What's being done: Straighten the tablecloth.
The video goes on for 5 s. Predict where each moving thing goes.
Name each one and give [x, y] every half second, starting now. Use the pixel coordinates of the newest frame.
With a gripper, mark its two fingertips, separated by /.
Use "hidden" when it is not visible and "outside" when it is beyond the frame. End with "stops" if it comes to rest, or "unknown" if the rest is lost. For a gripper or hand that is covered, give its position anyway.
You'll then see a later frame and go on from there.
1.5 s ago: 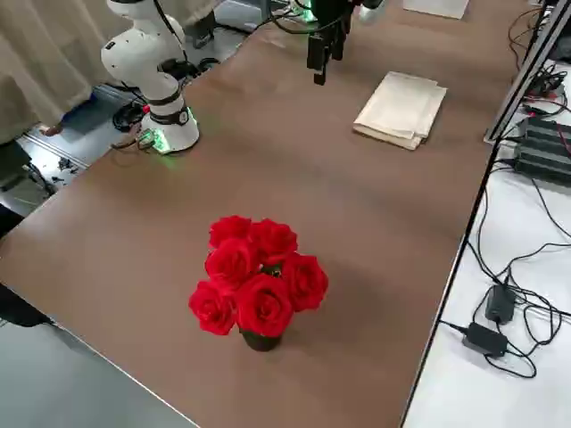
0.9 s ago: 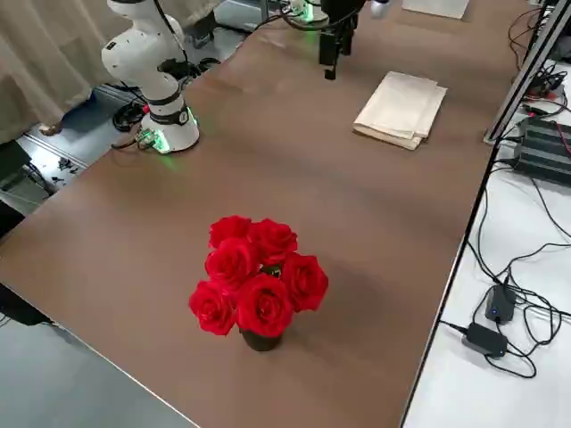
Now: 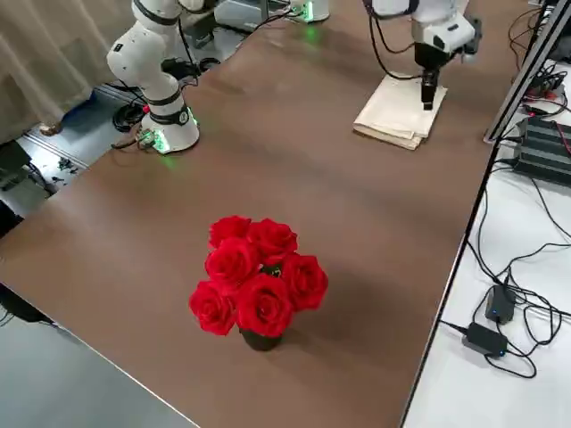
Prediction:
robot's left gripper: outside [460, 13]/[467, 6] [446, 49]/[451, 41] [431, 76]/[437, 68] [431, 84]/[436, 76] [431, 89]/[435, 83] [432, 88]/[435, 85] [435, 87]/[435, 86] [434, 82]/[434, 81] [413, 72]/[413, 72] [393, 67]/[393, 67]
robot's right gripper: [428, 107]/[432, 90] [433, 111]/[433, 110] [432, 134]/[432, 134] [428, 137]/[428, 137] [422, 137]/[422, 137] [417, 138]/[417, 138] stops

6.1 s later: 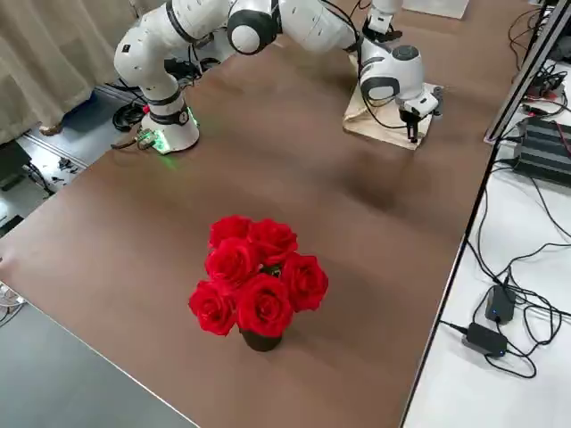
cream tablecloth: [390, 103] [378, 105] [371, 106] stops
robot's left gripper: [358, 60]/[358, 60] [344, 58]/[346, 57] [338, 57]/[350, 54] [366, 43]/[380, 38] [423, 2]/outside outside outside outside outside stops
robot's right gripper: [414, 141]/[414, 141] [414, 141]/[414, 141] [415, 142]/[415, 141] [420, 148]/[420, 134] [415, 148]/[416, 133] [377, 132]/[383, 115] [352, 132]/[360, 116] [350, 128]/[359, 112] [354, 137]/[363, 121] [366, 129]/[376, 111] [369, 129]/[377, 109]

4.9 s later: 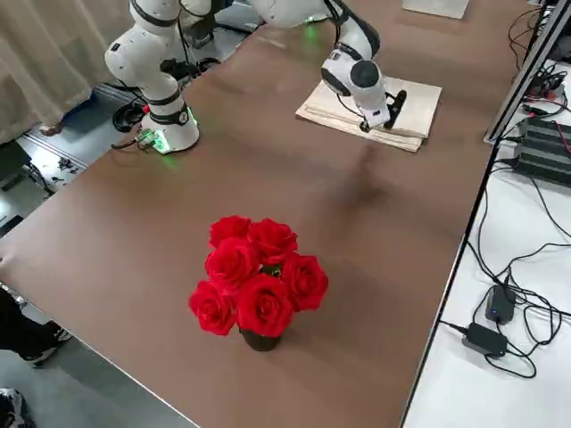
cream tablecloth: [371, 106] [371, 106] [371, 106] [372, 107] [374, 108] [376, 110] [369, 125] [357, 150] [343, 167] [329, 181] [314, 195]
robot's right gripper: [369, 128]/[378, 109] [366, 132]/[374, 113] [362, 139]/[371, 120] [363, 135]/[371, 116] [364, 127]/[370, 113] [368, 124]/[368, 123] [369, 134]/[369, 133] [347, 156]/[348, 155] [316, 181]/[316, 179] [301, 198]/[301, 197] [298, 206]/[299, 200]

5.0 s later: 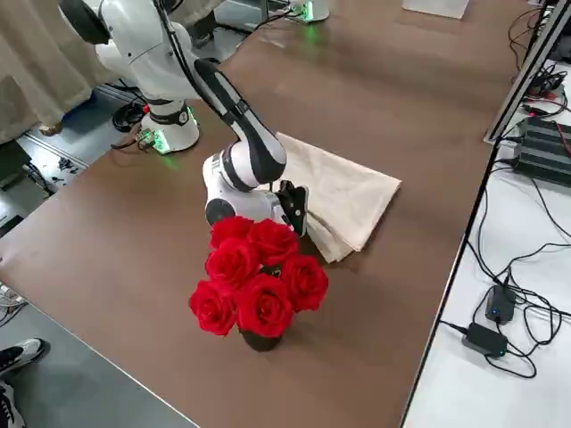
robot's right gripper: [298, 206]/[299, 200] [294, 224]/[295, 194] [297, 223]/[298, 192] [295, 230]/[297, 202] [293, 229]/[297, 205] [292, 228]/[297, 207] [294, 223]/[297, 210] [295, 215]/[295, 215] [297, 198]/[297, 198] [316, 168]/[316, 168] [344, 124]/[344, 124]

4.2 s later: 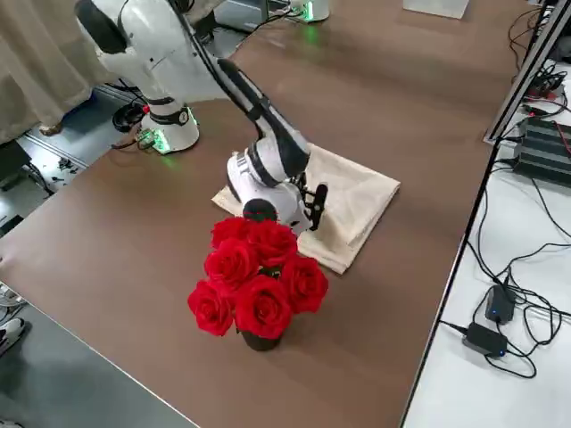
cream tablecloth: [310, 201] [312, 196] [315, 191] [327, 173] [342, 151] [346, 144] [347, 139] stops
robot's right gripper: [303, 189]/[303, 189] [328, 150]/[328, 149] [353, 112]/[353, 112] [365, 95]/[365, 94] [376, 62]/[376, 62] [382, 49]/[382, 47] [385, 53]/[395, 35] [384, 63]/[398, 38] [381, 81]/[391, 54] [363, 87]/[372, 63] [333, 81]/[349, 58]

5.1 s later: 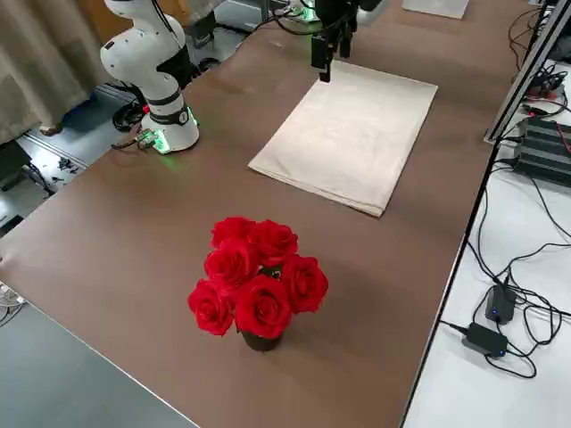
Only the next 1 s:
robot's right gripper: [326, 80]/[344, 57] [312, 84]/[331, 62] [312, 83]/[331, 62]

